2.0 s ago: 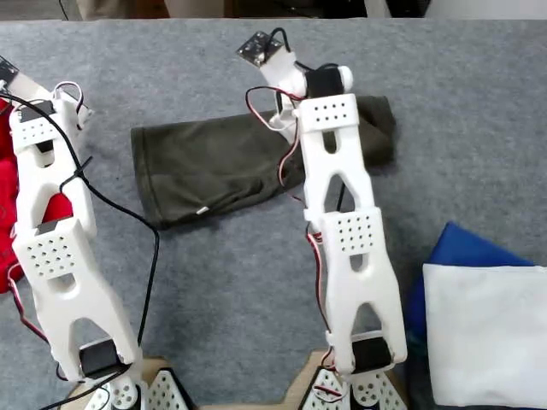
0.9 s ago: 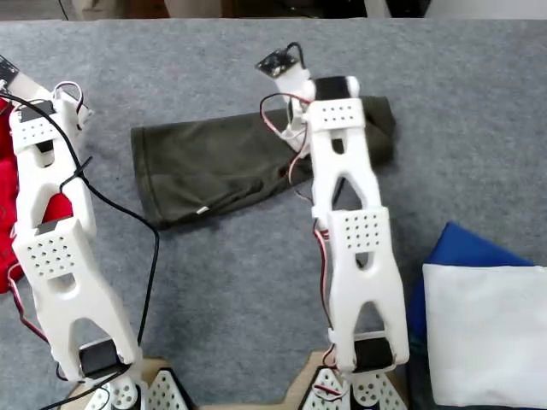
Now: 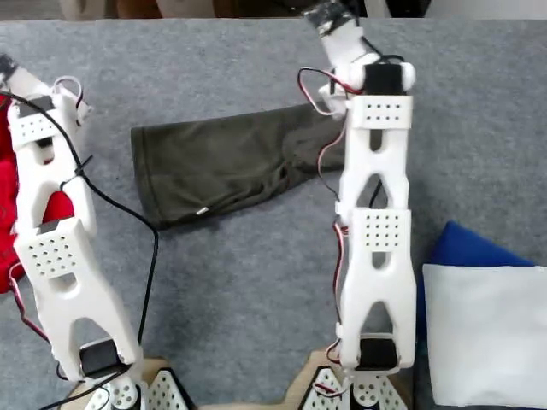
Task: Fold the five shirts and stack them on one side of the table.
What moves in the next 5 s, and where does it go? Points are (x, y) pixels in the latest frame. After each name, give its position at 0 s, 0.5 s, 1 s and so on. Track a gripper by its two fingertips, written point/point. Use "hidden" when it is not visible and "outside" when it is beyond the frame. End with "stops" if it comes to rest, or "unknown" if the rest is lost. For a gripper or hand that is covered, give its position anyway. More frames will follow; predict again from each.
dark olive shirt: (253, 158) (253, 158) (252, 155) (251, 155) (251, 155) (251, 155) (251, 155) (251, 155) (249, 156) (216, 164) (214, 165)
left gripper: (82, 132)/(70, 140) (149, 126)/(138, 132) (152, 139)/(144, 143) (145, 138)/(136, 142) (136, 129)/(124, 140) (131, 144)/(113, 160) (144, 174)/(122, 183) (146, 170)/(131, 177) (138, 168)/(131, 172) (83, 170)/(77, 174) (110, 149)/(97, 163)
right gripper: (347, 124)/(356, 120) (357, 127)/(366, 125) (364, 138)/(373, 136) (373, 138)/(382, 135) (389, 132)/(397, 131) (412, 127)/(420, 127) stops

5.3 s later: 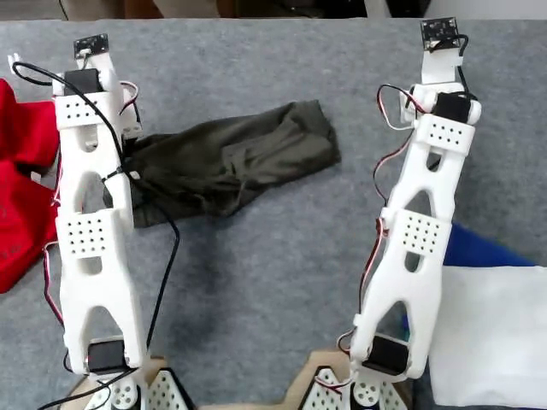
dark olive shirt: (219, 165) (209, 166) (208, 166) (208, 166) (208, 166) (208, 166) (210, 165) (232, 157) (243, 152) stops
left gripper: (140, 133)/(122, 154) (96, 166)/(82, 177) (74, 160)/(49, 173) (74, 160)/(49, 173) (83, 150)/(59, 166) (88, 165)/(76, 173) (79, 167)/(68, 174) (77, 167)/(67, 174) (78, 167)/(67, 174) (107, 159)/(89, 173) (119, 161)/(98, 175)
right gripper: (413, 127)/(421, 127) (379, 117)/(388, 115) (321, 122)/(330, 119) (353, 132)/(362, 129) (350, 143)/(358, 140) (321, 136)/(330, 133) (321, 139)/(330, 136) (353, 136)/(361, 131) (370, 131)/(377, 126) (345, 126)/(354, 121) (352, 158)/(361, 154)

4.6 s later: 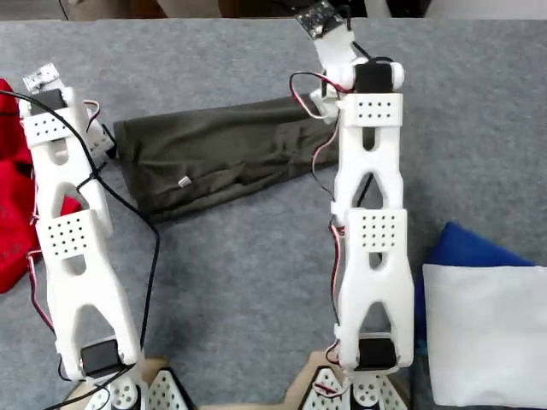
dark olive shirt: (244, 151) (244, 151) (253, 149) stops
left gripper: (114, 157)/(95, 173) (121, 162)/(99, 175) (120, 163)/(101, 176) (137, 168)/(115, 178) (159, 162)/(133, 173) (170, 125)/(145, 142) (172, 130)/(151, 145) (173, 136)/(156, 148) (186, 165)/(171, 173) (193, 210)/(178, 212) (192, 204)/(177, 207)
right gripper: (338, 125)/(347, 120) (356, 167)/(364, 162) (372, 161)/(380, 156) (366, 128)/(374, 124) (370, 136)/(378, 132) (355, 148)/(363, 144) (355, 139)/(363, 135) (355, 130)/(363, 125) (351, 128)/(359, 123) (355, 136)/(363, 131) (361, 126)/(369, 121)

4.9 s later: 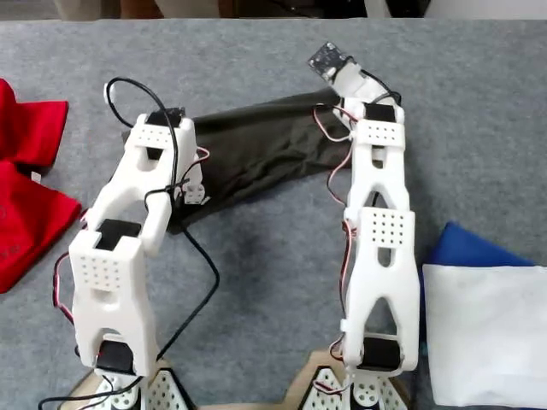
dark olive shirt: (256, 151) (256, 150) (256, 150) (256, 150) (257, 150) (259, 150) (243, 150) (201, 150) (216, 147) (247, 144) (261, 142)
left gripper: (190, 214)/(178, 215) (201, 166)/(176, 176) (142, 181)/(118, 189) (166, 170)/(138, 181) (168, 182)/(141, 189) (172, 183)/(154, 188) (149, 172)/(140, 177) (92, 154)/(82, 164) (151, 131)/(142, 138) (239, 106)/(232, 109) (279, 107)/(272, 108)
right gripper: (360, 135)/(368, 130) (367, 91)/(375, 88) (399, 87)/(408, 86) (397, 91)/(405, 90) (397, 91)/(406, 90) (399, 91)/(408, 90) (405, 92)/(414, 92) (412, 93)/(420, 93) stops

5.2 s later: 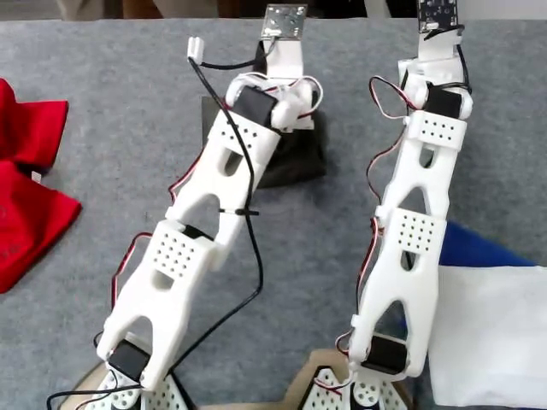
dark olive shirt: (264, 142) (265, 142) (269, 142) (269, 142) (271, 143) (275, 144) (275, 145) stops
left gripper: (288, 111)/(281, 112) (285, 114)/(278, 115) (312, 136)/(304, 136) (301, 137)/(289, 137) (292, 126)/(273, 129) (279, 108)/(253, 115) (222, 84)/(199, 98) (139, 66)/(115, 92) (150, 82)/(132, 102) (183, 105)/(172, 116) (236, 126)/(227, 131)
right gripper: (411, 96)/(420, 96) (411, 96)/(420, 96) (410, 96)/(419, 96) (410, 96)/(419, 96) (410, 96)/(419, 96) (403, 97)/(412, 97) (359, 110)/(367, 107) (292, 141)/(300, 136) (316, 160)/(325, 156) (344, 172)/(352, 167) (353, 173)/(362, 169)

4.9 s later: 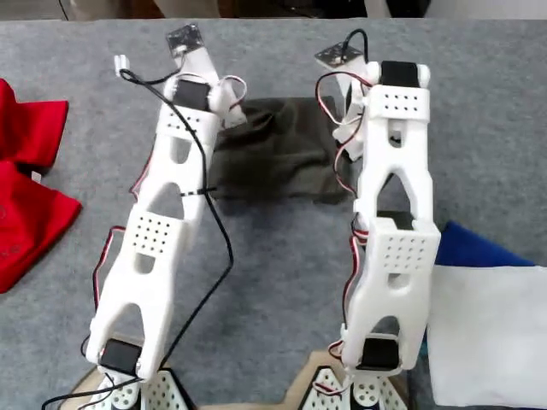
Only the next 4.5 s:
dark olive shirt: (278, 149) (279, 149) (277, 149) (278, 149) (283, 148) (286, 148) (288, 143) (287, 145) (285, 146) (282, 146)
left gripper: (236, 126)/(227, 131) (236, 126)/(227, 131) (222, 127)/(211, 133) (211, 119)/(199, 125) (227, 119)/(216, 123) (232, 131)/(224, 133) (215, 128)/(207, 131) (208, 122)/(197, 125) (216, 142)/(206, 144) (227, 164)/(217, 165)
right gripper: (356, 172)/(364, 167) (344, 180)/(352, 176) (333, 175)/(342, 171) (331, 182)/(340, 177) (350, 184)/(358, 180) (350, 185)/(359, 181) (356, 185)/(364, 181) (353, 160)/(362, 155) (345, 146)/(354, 142) (338, 138)/(346, 133)

